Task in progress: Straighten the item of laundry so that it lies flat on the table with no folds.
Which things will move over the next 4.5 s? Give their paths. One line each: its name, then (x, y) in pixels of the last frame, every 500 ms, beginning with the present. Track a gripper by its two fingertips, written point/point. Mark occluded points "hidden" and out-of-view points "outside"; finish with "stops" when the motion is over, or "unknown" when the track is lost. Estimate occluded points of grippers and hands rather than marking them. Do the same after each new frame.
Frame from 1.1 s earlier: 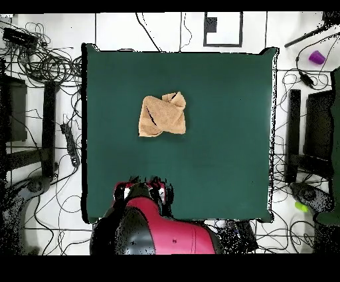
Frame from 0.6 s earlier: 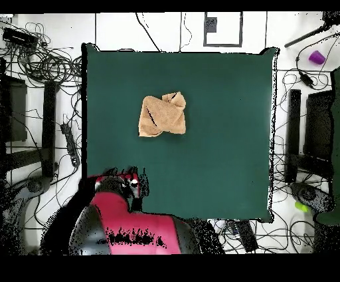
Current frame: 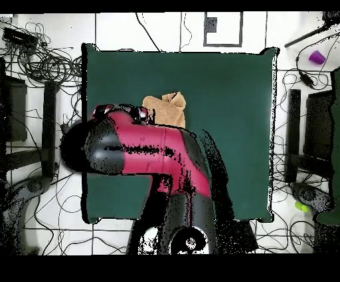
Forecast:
gripper: (127, 104)/(142, 106) (151, 84)/(163, 87) (191, 82)/(202, 87) (188, 69)/(200, 73) (164, 50)/(176, 54) (164, 43)/(177, 47) (181, 53)/(192, 57) (165, 66)/(177, 69) (156, 61)/(168, 64) (179, 65)/(191, 68)

